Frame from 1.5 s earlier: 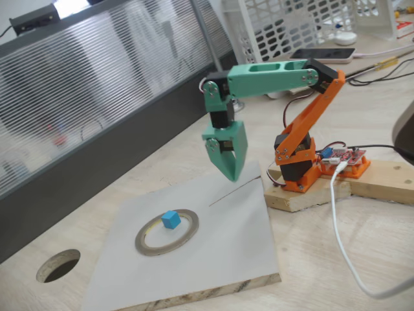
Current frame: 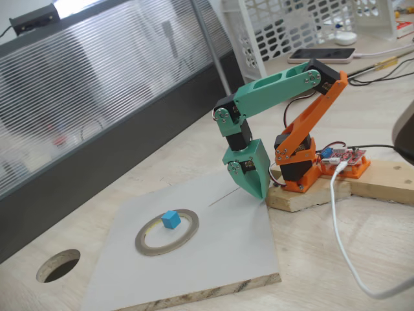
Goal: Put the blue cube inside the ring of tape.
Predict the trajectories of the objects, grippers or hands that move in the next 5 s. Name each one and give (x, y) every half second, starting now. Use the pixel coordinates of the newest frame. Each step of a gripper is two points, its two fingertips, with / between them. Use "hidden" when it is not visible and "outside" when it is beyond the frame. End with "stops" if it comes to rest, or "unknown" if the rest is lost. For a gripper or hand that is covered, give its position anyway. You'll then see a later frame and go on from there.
green robot gripper: (262, 199)/(265, 198) (262, 199)/(265, 198) (257, 196)/(259, 196) (258, 191)/(261, 190) stops

